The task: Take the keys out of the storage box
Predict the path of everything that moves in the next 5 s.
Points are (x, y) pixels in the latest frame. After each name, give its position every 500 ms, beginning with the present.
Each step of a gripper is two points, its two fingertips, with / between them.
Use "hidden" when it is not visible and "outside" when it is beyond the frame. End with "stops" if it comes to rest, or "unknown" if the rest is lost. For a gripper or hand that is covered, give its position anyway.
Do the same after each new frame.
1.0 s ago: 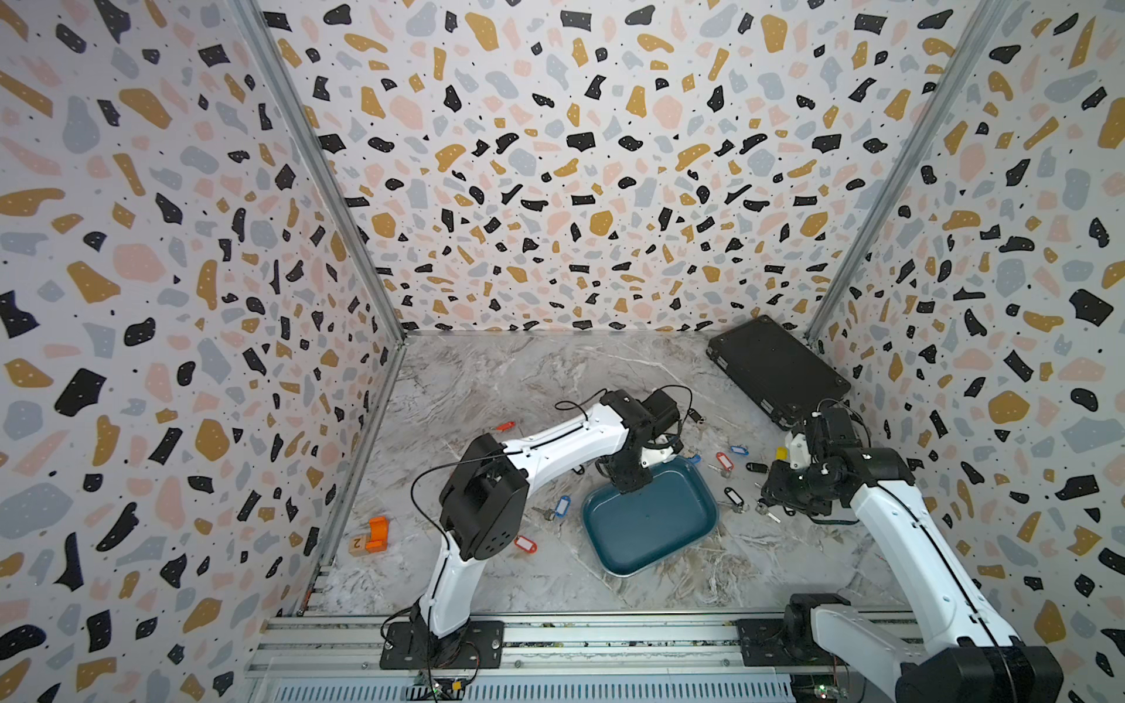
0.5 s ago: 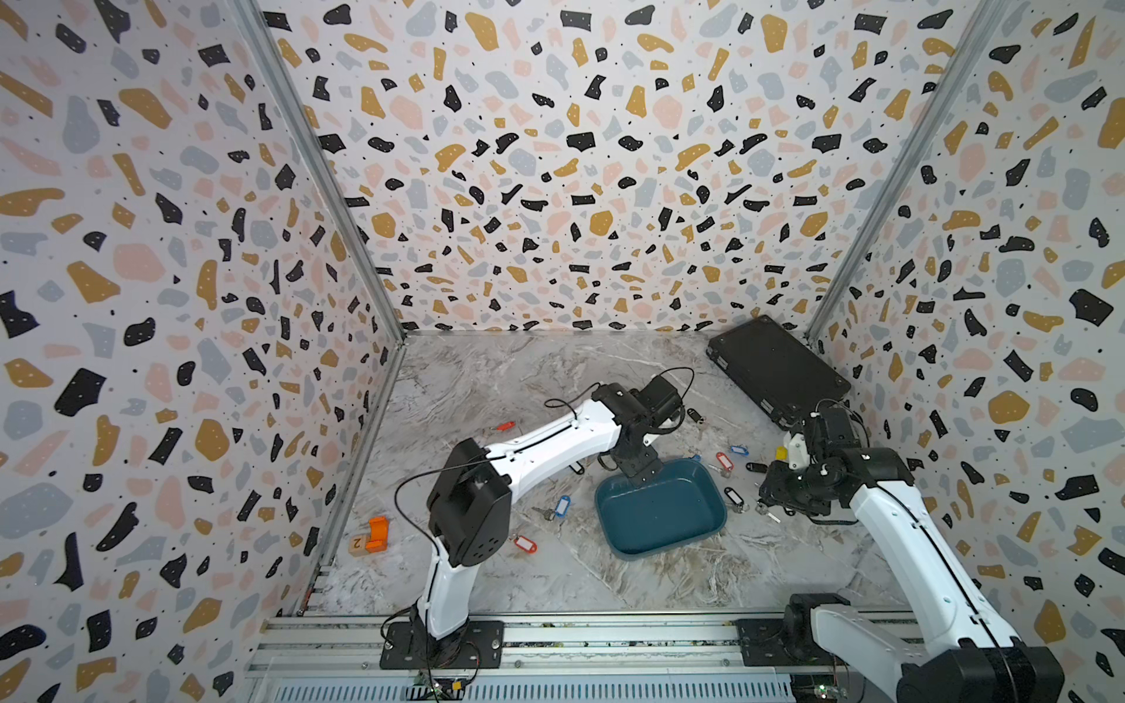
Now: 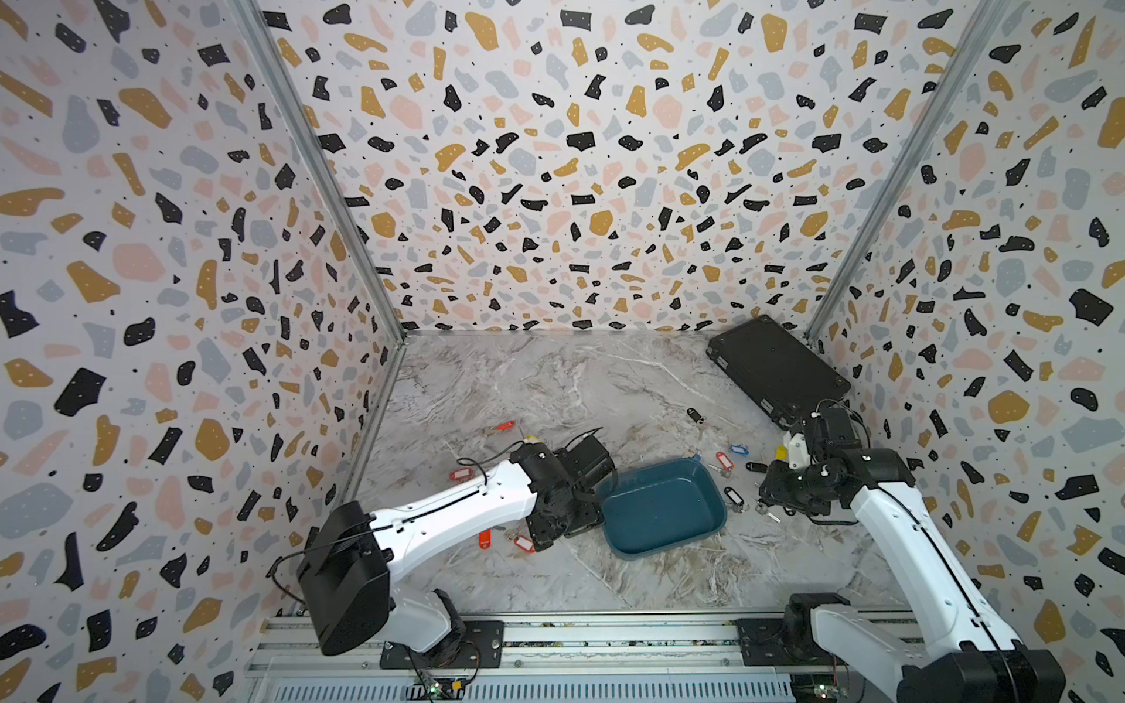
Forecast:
teal storage box: (661, 506) (661, 506) (676, 499) (670, 517) (660, 500) (652, 478) stops
left gripper: (536, 545)/(547, 547) (584, 529)/(597, 530) (611, 496)/(622, 496) (621, 480)/(629, 484) (629, 462)/(635, 469) (607, 433)/(616, 440) (485, 386)/(512, 385) (452, 416)/(496, 412) (418, 446)/(480, 439) (427, 445)/(489, 439) (434, 439)/(494, 438)
right gripper: (761, 501)/(770, 506) (761, 501)/(770, 506) (761, 501)/(770, 506) (760, 501)/(769, 506) (758, 501)/(766, 506) (757, 500)/(766, 505) (761, 493)/(774, 497) (749, 469)/(783, 468) (738, 445)/(793, 439) stops

